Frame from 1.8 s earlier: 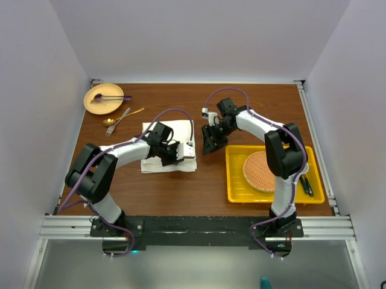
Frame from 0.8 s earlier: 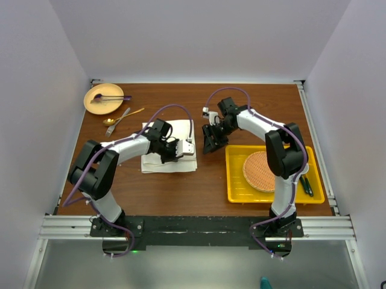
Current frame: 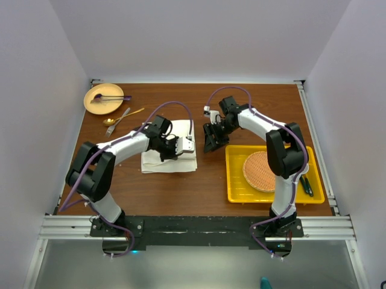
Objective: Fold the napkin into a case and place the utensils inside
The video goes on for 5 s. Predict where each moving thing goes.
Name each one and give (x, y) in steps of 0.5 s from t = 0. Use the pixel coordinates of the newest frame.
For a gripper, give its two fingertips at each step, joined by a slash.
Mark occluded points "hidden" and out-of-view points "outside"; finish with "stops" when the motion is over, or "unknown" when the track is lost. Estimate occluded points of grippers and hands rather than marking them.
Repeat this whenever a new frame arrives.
robot's left gripper: (177, 158)/(177, 158) (174, 161)/(174, 161) (174, 158)/(174, 158) (172, 165)/(172, 165) (176, 160)/(176, 160) (173, 156)/(173, 156) (174, 156)/(174, 156) (174, 155)/(174, 155) (167, 150)/(169, 156) (155, 153)/(160, 167) (150, 154)/(154, 164)
robot's right gripper: (204, 152)/(211, 151) (204, 151)/(210, 149) (204, 151)/(210, 149) (203, 151)/(209, 150) (199, 153)/(206, 153) (193, 153)/(198, 145) (188, 166)/(189, 154) (185, 168)/(186, 157) (184, 155)/(184, 155) (183, 143)/(183, 143) (185, 141)/(185, 141)

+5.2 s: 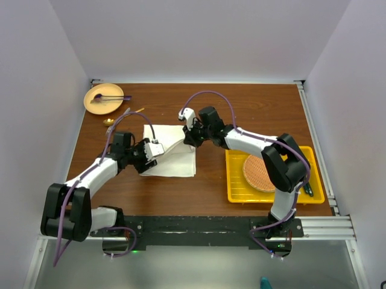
robot's left gripper: (149, 153)/(153, 165) (149, 160)/(152, 168) (148, 154)/(148, 154) (148, 159)/(148, 159) (147, 163)/(147, 163) (147, 160)/(147, 160) (144, 162)/(145, 170) (154, 153)/(155, 154) (149, 167)/(151, 168) (157, 146)/(159, 149) (157, 162)/(158, 161)
robot's right gripper: (185, 142)/(185, 141) (185, 139)/(186, 139) (186, 140)/(186, 140) (186, 148)/(186, 147) (188, 157)/(188, 156) (189, 155)/(189, 155) (190, 169)/(192, 156) (183, 149)/(188, 144) (184, 159)/(189, 157) (176, 146)/(180, 143) (178, 147)/(182, 147)

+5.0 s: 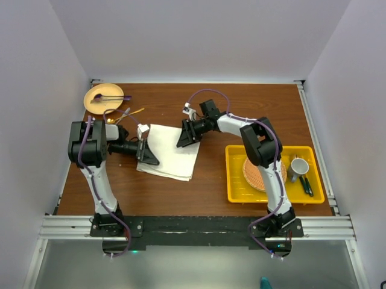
robot's left gripper: (158, 163)/(159, 162) (146, 130)/(154, 135) (158, 109)/(166, 106) (170, 128)/(175, 119) (155, 129)/(159, 120) (156, 148)/(162, 140) (142, 150)/(148, 143) (151, 158)/(158, 153) (142, 153)/(150, 149) (165, 158)/(166, 164) (176, 182)/(176, 185)
robot's right gripper: (177, 147)/(182, 146) (175, 137)/(184, 134) (173, 110)/(181, 111) (176, 127)/(185, 133) (180, 128)/(189, 134) (181, 129)/(190, 135) (181, 130)/(191, 135) (182, 131)/(191, 135) (183, 135)/(193, 139) (189, 146)/(197, 146) (193, 149)/(195, 149)

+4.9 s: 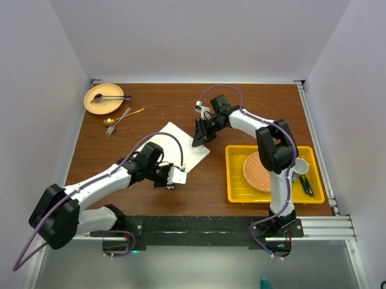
robot's left gripper: (175, 180)/(175, 184) (175, 181)/(174, 186) (175, 180)/(175, 180) (175, 145)/(175, 145) (174, 171)/(174, 172) (173, 176)/(172, 182) (177, 178)/(176, 185) (176, 180)/(175, 185) (175, 180)/(175, 180) (174, 146)/(174, 146) (172, 127)/(172, 127)

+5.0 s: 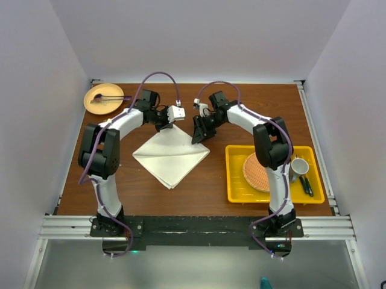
robot's left gripper: (172, 127)/(172, 127) (171, 125)/(171, 125) (171, 125)/(171, 125) (172, 125)/(172, 125) (172, 125)/(172, 125) (172, 126)/(172, 126) (163, 118)/(167, 125) (171, 154)/(175, 154) (162, 155)/(165, 152) (155, 154)/(158, 151) (153, 151)/(157, 148)
robot's right gripper: (192, 143)/(197, 142) (193, 143)/(198, 143) (195, 143)/(197, 143) (194, 145)/(201, 144) (191, 136)/(194, 135) (183, 144)/(186, 144) (183, 144)/(186, 145) (183, 144)/(186, 145) (184, 144)/(186, 145) (180, 143)/(182, 143) (178, 143)/(182, 143)

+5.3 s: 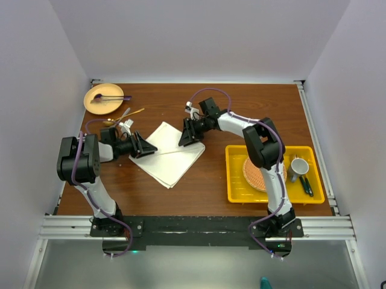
white cloth napkin: (167, 154) (167, 154) (167, 154) (168, 154) (168, 154) (168, 154) (168, 155) (167, 156) (166, 159) (165, 163) (163, 166)
robot's left gripper: (153, 151)/(157, 148) (153, 151)/(156, 149) (155, 151)/(158, 149) (177, 148)/(179, 147) (171, 152)/(173, 149) (146, 157)/(147, 154) (145, 146)/(148, 146) (151, 141)/(156, 142) (161, 130)/(167, 133) (169, 134)/(172, 135) (171, 135)/(174, 136)
robot's right gripper: (179, 145)/(183, 146) (184, 149)/(188, 151) (186, 149)/(189, 152) (184, 143)/(186, 144) (190, 150)/(192, 151) (190, 150)/(192, 151) (185, 144)/(188, 144) (186, 142)/(188, 142) (185, 161)/(188, 160) (191, 129)/(198, 128) (185, 132)/(193, 132)

